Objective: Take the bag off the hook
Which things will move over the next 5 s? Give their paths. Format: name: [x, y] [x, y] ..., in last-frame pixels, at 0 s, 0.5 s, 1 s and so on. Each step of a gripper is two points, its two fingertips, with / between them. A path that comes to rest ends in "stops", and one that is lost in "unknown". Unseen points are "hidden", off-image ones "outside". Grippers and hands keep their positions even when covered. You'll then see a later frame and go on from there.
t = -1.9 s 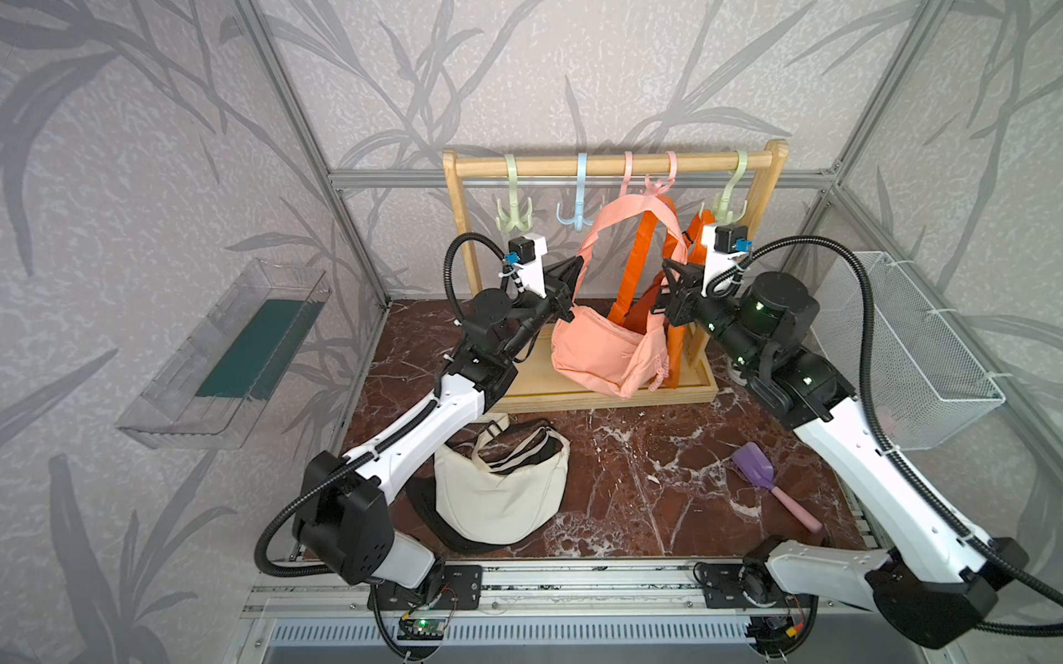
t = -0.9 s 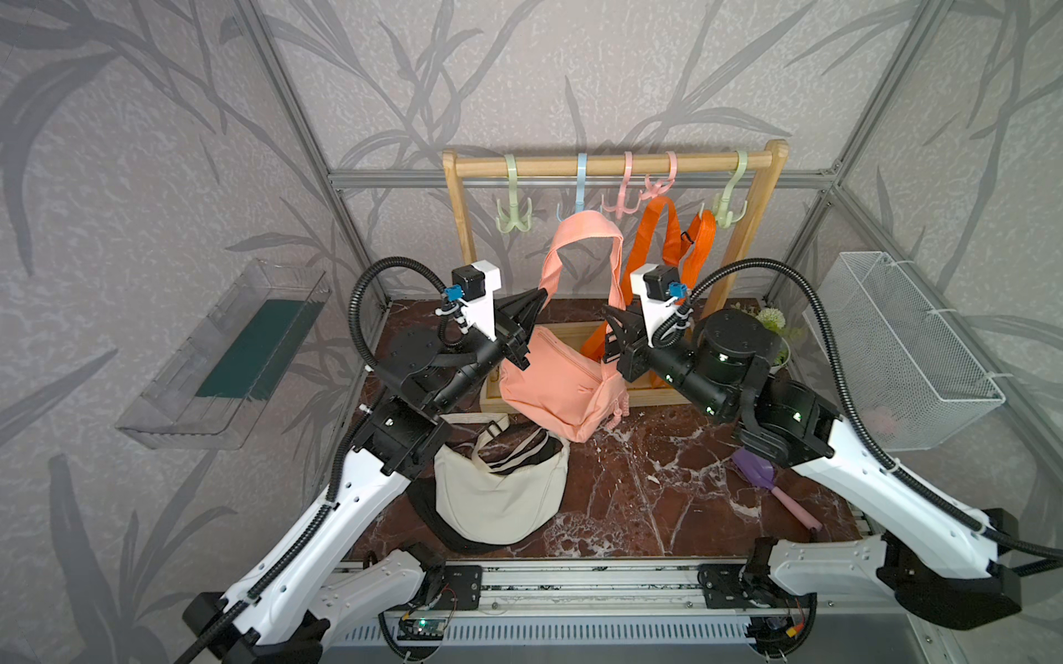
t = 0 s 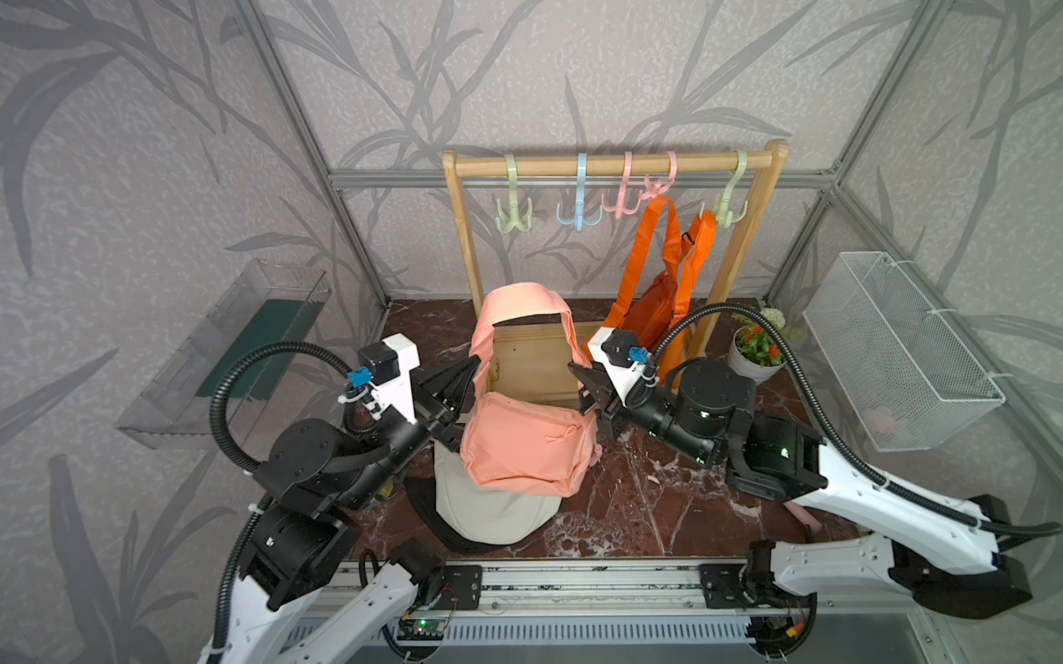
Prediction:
pink sling bag: [528, 425] [541, 450] [546, 464] [547, 471] [548, 477] stops
robot's left gripper: [481, 355]/[481, 356] [473, 387]/[473, 387] [474, 401]/[474, 402] [467, 408]/[467, 408] [466, 417]/[467, 417] [464, 427]/[465, 427] [441, 427]/[457, 425] [438, 427]/[457, 425] [440, 418]/[461, 417] [464, 388]/[486, 390] [512, 365]/[533, 370]
robot's right gripper: [570, 366]/[572, 364] [593, 388]/[594, 386] [607, 399]/[608, 398] [602, 405]/[603, 403] [594, 409]/[596, 408] [584, 432]/[596, 421] [582, 430]/[598, 415] [581, 428]/[599, 414] [571, 424]/[589, 409] [595, 426]/[612, 414] [648, 365]/[665, 361]

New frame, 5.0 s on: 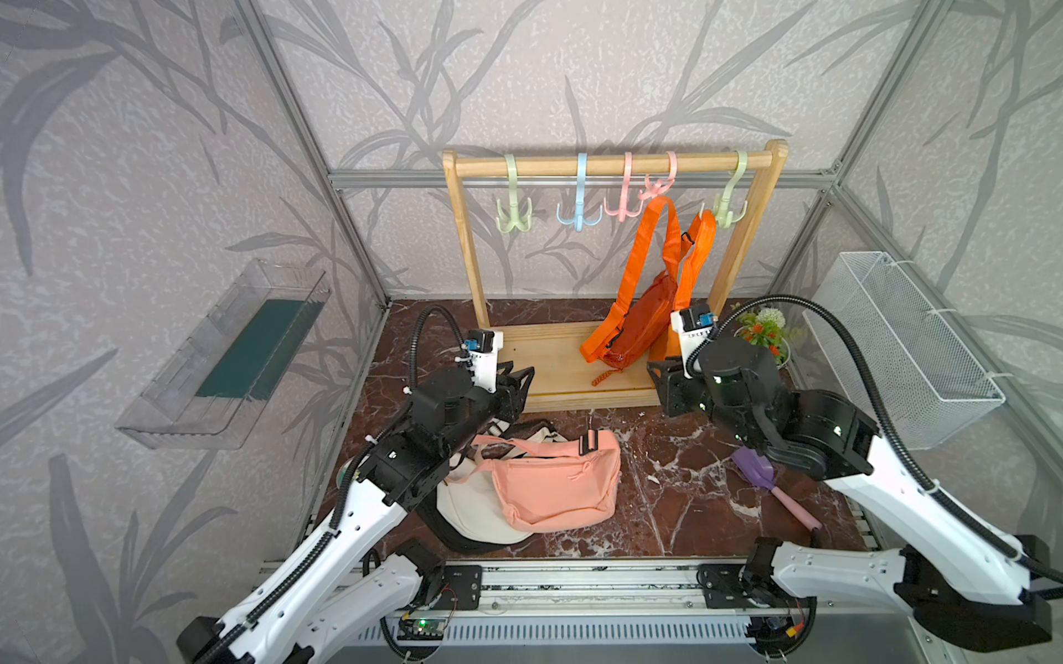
robot's left gripper: [512, 365]/[533, 370] [547, 304]/[567, 309] [589, 271]/[611, 276] [618, 276]/[643, 287] [624, 268]/[647, 276] [630, 258]/[635, 259] [627, 257]/[627, 257] [624, 259]/[625, 259] [624, 259]/[624, 259] [623, 259]/[624, 260] [621, 249]/[621, 249]
robot's right gripper: [648, 365]/[665, 361] [656, 309]/[669, 308] [648, 264]/[657, 263] [676, 280]/[684, 279] [693, 276]/[702, 276] [688, 280]/[697, 280] [683, 267]/[693, 267] [665, 251]/[687, 249] [657, 249]/[672, 247] [664, 244]/[665, 244] [669, 236]/[670, 236]

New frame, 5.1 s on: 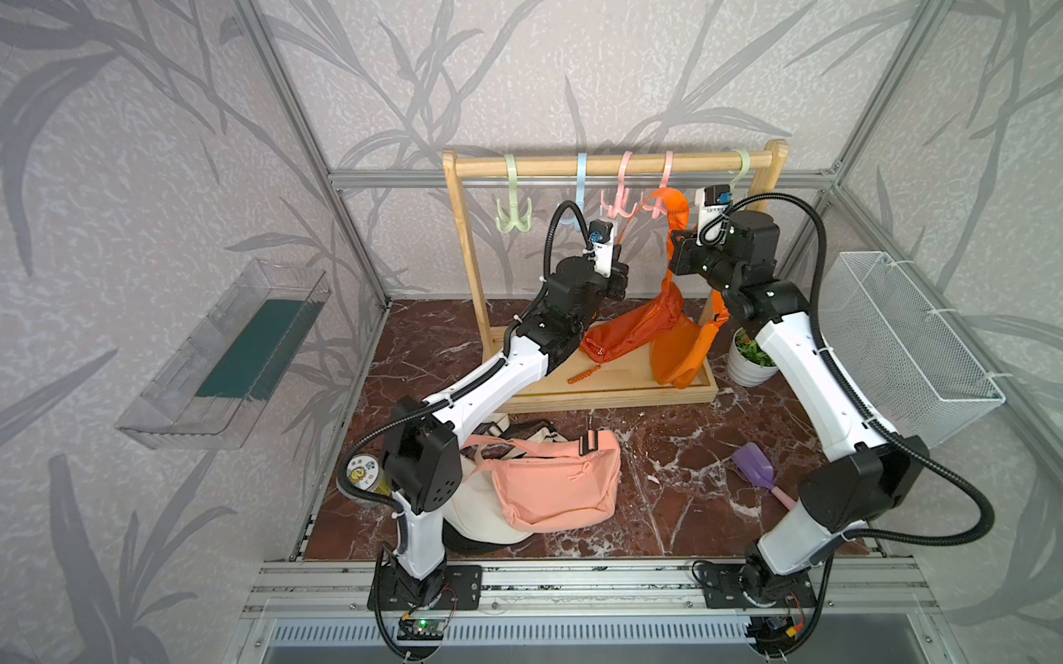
dark orange waist bag: [640, 309] [647, 314] [639, 339] [619, 366] [614, 378] [605, 387] [581, 403] [580, 400] [578, 402] [587, 414] [600, 438]
robot's left gripper: [620, 247]/[620, 247] [612, 250]/[613, 250] [604, 276]/[605, 276] [583, 293]/[583, 293] [567, 301]/[568, 301] [559, 306]/[560, 306] [540, 312]/[541, 313] [515, 321]/[516, 322] [499, 324]/[500, 325] [523, 344]/[523, 345] [539, 367]/[539, 368]
robot's right gripper: [672, 233]/[673, 233] [695, 226]/[696, 226] [686, 258]/[686, 258] [654, 297]/[655, 297] [657, 306]/[658, 305] [640, 321]/[640, 320] [620, 347]/[621, 346] [631, 358]/[631, 357] [634, 348]/[634, 347] [658, 351]/[659, 350] [650, 379]/[650, 378]

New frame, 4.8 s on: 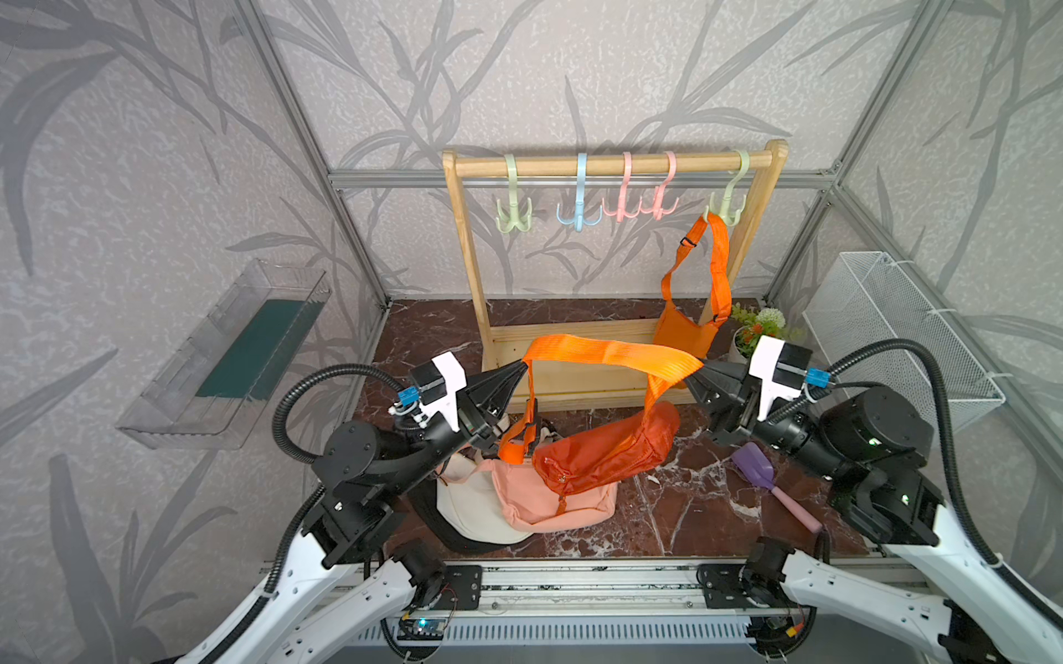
dark orange waist bag: [603, 428] [596, 452] [597, 455] [600, 458] [608, 466] [610, 470] [609, 474] [602, 483] [601, 491] stops
robot's left gripper: [527, 361]/[527, 362] [556, 366]/[556, 367] [566, 372]/[567, 372] [580, 388]/[580, 388] [564, 434]/[564, 435] [557, 448]/[558, 448] [550, 447]/[553, 448] [533, 433]/[551, 440] [534, 421]/[554, 429] stops
robot's right gripper: [667, 358]/[668, 357] [639, 406]/[639, 405] [658, 410]/[659, 409] [660, 429]/[662, 428] [670, 442]/[672, 442] [669, 449]/[671, 449] [669, 449]/[682, 447] [676, 430]/[699, 427] [681, 425]/[705, 422] [679, 425]/[703, 421] [664, 433]/[676, 428]

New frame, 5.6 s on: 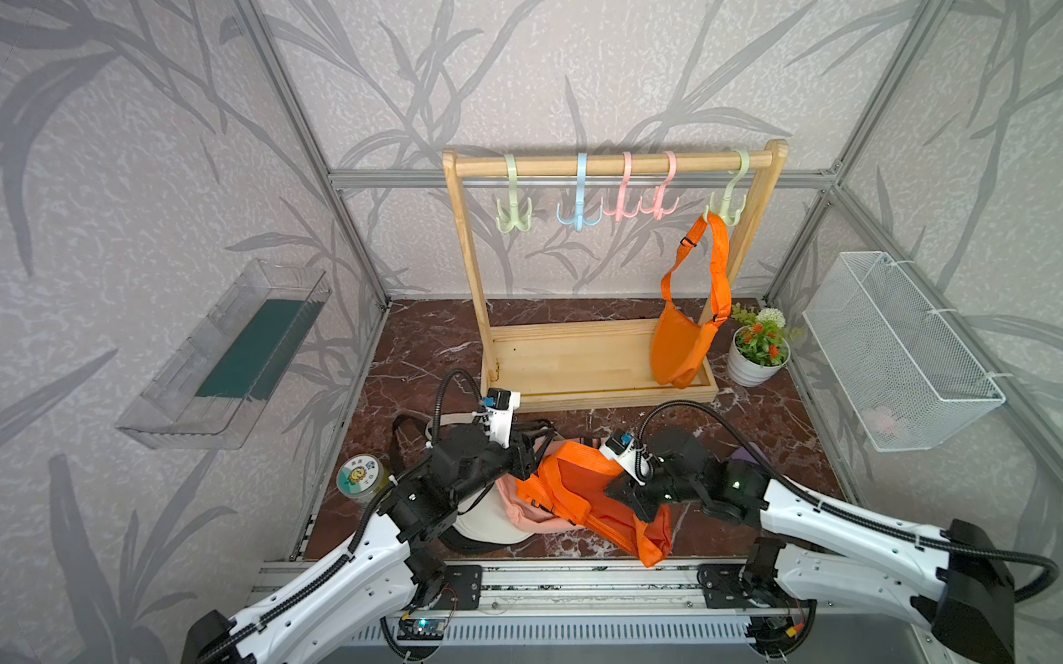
dark orange waist bag: [601, 498] [610, 483] stops
bright orange crescent bag: [686, 325] [686, 325] [686, 325] [686, 325] [686, 325] [686, 325] [686, 325] [686, 325] [691, 324] [708, 324] [694, 289]
robot's left gripper: [537, 427]/[553, 432] [535, 428]/[551, 433] [535, 428]/[551, 433] [537, 423]/[553, 429] [564, 361]/[582, 366] [611, 306]/[630, 312] [657, 304]/[674, 311] [683, 310]/[699, 314] [680, 291]/[698, 297] [672, 278]/[694, 285] [663, 262]/[687, 269]
robot's right gripper: [606, 494]/[608, 491] [631, 468]/[631, 467] [623, 470]/[632, 461] [626, 475]/[635, 464] [643, 413]/[658, 404] [671, 324]/[693, 318] [720, 277]/[746, 275] [702, 279]/[725, 278] [728, 242]/[729, 242] [735, 201]/[736, 201] [731, 183]/[732, 183]

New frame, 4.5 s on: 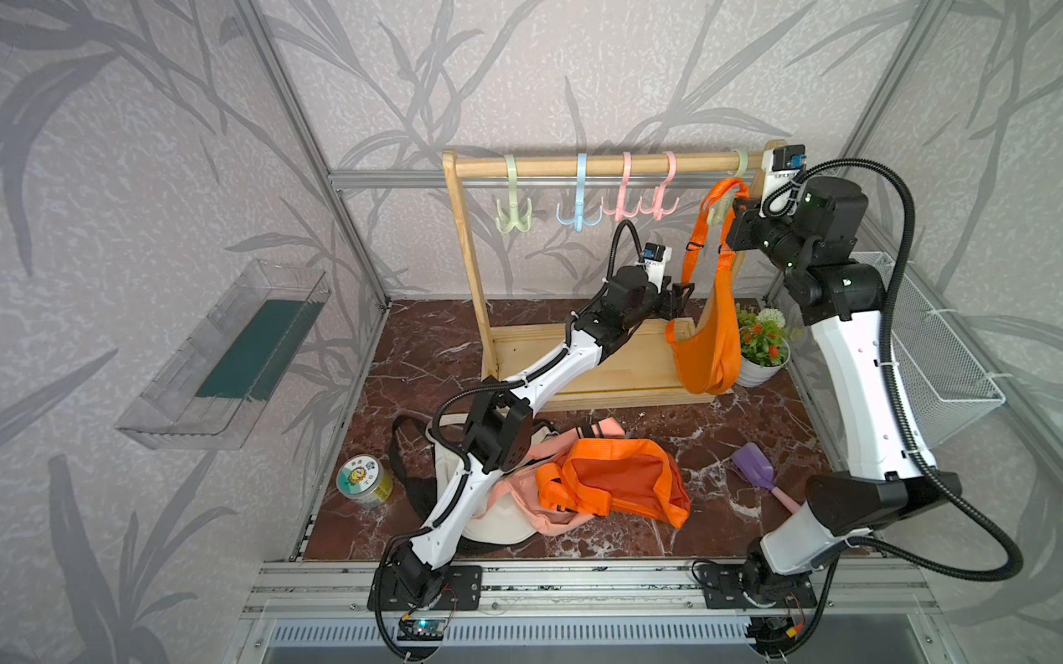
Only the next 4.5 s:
bright orange crescent bag: [708, 324] [694, 289] [706, 332] [718, 349] [698, 383] [699, 390] [693, 393] [680, 386] [667, 401] [656, 413]
robot's left gripper: [672, 278]/[694, 285] [663, 262]/[687, 269] [637, 306]/[660, 313] [641, 290]/[668, 308] [671, 309]/[695, 339] [662, 305]/[682, 329] [678, 322]/[679, 323] [651, 306]/[652, 308] [618, 304]/[619, 305] [612, 314]/[613, 316]
robot's right gripper: [735, 201]/[736, 201] [731, 183]/[732, 183] [747, 217]/[748, 217] [767, 246]/[768, 246] [755, 259]/[756, 259] [755, 275]/[755, 275] [747, 279]/[748, 278] [750, 279]/[751, 278] [758, 285]/[759, 284] [752, 320]/[753, 319]

